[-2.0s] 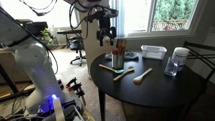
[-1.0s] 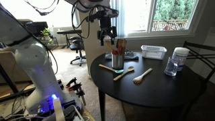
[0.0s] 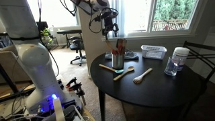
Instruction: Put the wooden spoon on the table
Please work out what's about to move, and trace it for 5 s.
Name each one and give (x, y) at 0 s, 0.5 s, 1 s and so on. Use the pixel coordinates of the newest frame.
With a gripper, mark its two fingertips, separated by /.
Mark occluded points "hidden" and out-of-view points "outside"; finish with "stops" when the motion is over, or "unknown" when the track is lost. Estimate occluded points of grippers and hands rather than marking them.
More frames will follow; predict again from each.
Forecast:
flat wooden spatula spoon: (114, 52) (114, 52) (114, 52) (114, 52) (114, 52) (114, 52) (114, 52) (114, 52) (114, 51) (114, 49) (114, 46)
gripper: (116, 37)/(108, 40) (113, 37)/(105, 40) (113, 37)/(105, 41) (113, 37)/(105, 41) (110, 39)/(103, 42) (111, 40)/(104, 44) (113, 41)/(106, 45) (114, 41)/(108, 45) (113, 41)/(110, 43) (112, 41)/(111, 41) (111, 39)/(111, 40)

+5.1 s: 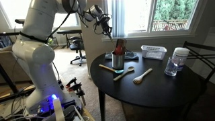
flat wooden spatula spoon: (114, 45) (113, 39) (113, 34) (113, 29) (116, 27) (117, 29) (117, 31) (118, 39) (120, 50) (119, 53) (117, 54)
gripper: (111, 38)/(110, 38) (110, 31)/(109, 31) (110, 27)/(110, 27) (110, 20)/(110, 20) (114, 19)/(113, 20) (114, 16)/(113, 17) (114, 20)/(113, 21) (120, 32)/(119, 32) (121, 44)/(121, 44) (122, 45)/(122, 45) (121, 46)/(121, 46)

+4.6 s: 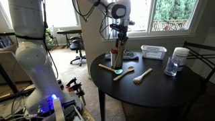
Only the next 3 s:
flat wooden spatula spoon: (119, 54) (116, 54) (113, 48) (113, 53) (114, 59) (116, 66) (117, 69)
gripper: (122, 46)/(121, 45) (120, 46)/(120, 46) (117, 39)/(116, 38) (118, 44)/(118, 44) (119, 52)/(119, 51) (120, 52)/(119, 51) (121, 53)/(118, 49)

